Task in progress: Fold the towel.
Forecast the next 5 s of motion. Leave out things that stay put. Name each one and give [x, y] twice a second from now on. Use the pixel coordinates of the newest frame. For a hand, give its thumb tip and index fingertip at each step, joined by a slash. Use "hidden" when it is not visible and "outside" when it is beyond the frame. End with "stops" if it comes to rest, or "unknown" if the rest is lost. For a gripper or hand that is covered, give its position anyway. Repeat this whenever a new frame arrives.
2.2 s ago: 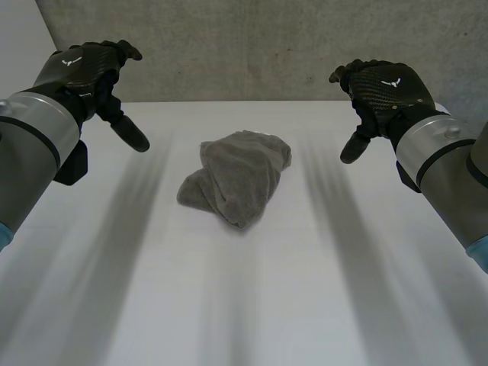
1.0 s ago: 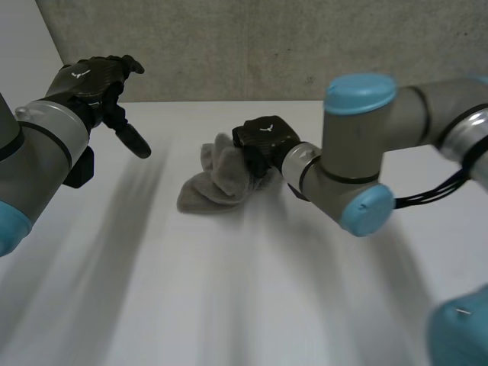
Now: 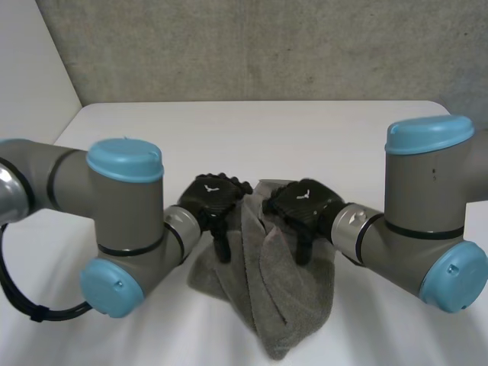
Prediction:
gray towel: [267, 267] [267, 268] [267, 268] [265, 268] [252, 251] [250, 257] [249, 258] [248, 235] [247, 185] [246, 130] [250, 198]
left hand: [225, 259]/[250, 191] [229, 261]/[253, 200] [230, 258]/[251, 209] [223, 238]/[234, 217] [201, 201]/[212, 182] [186, 225]/[198, 206] [182, 230]/[194, 210] [183, 231]/[195, 212] [169, 184]/[181, 165] [151, 126]/[162, 105] [149, 246]/[160, 226]
right hand: [302, 262]/[266, 209] [304, 271]/[267, 217] [303, 275]/[267, 225] [294, 261]/[265, 232] [281, 219]/[258, 187] [269, 235]/[237, 189] [259, 228]/[229, 182] [273, 176]/[255, 148] [319, 144]/[304, 120] [372, 120]/[358, 95] [376, 239]/[357, 211]

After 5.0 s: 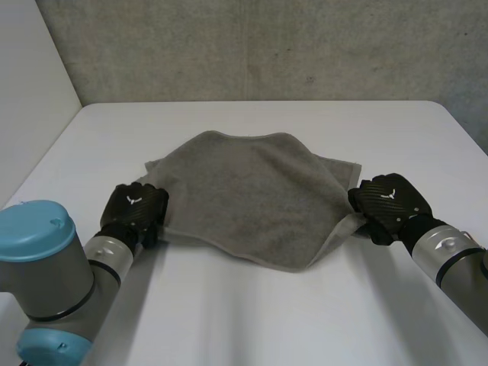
gray towel: [250, 198] [250, 200] [252, 200] [257, 196] [261, 192] [264, 191] [275, 184] [284, 182] [274, 172] [261, 54] [269, 114]
left hand: [149, 246]/[160, 226] [153, 258]/[166, 216] [155, 262]/[168, 212] [154, 253]/[164, 216] [153, 244]/[160, 220] [151, 242]/[157, 223] [140, 231]/[148, 212] [128, 210]/[137, 190] [120, 171]/[130, 149] outside outside
right hand: [376, 239]/[357, 211] [389, 233]/[374, 207] [399, 227]/[388, 202] [406, 218]/[396, 196] [413, 209]/[405, 191] [417, 210]/[408, 191] [429, 190]/[418, 172] [438, 170]/[424, 152] [429, 171]/[406, 149] outside outside

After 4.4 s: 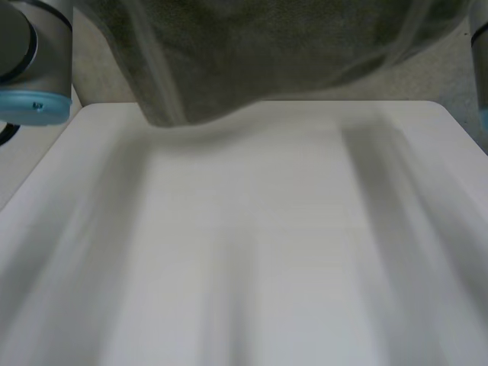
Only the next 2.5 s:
gray towel: [259, 42] [267, 102] [276, 163] [278, 176] [264, 65] [267, 185]
left hand: outside outside outside [124, 204]/[135, 184] outside [136, 227]/[149, 203]
right hand: outside outside outside [425, 161]/[408, 139] [432, 64]/[420, 50] [400, 216]/[381, 193]

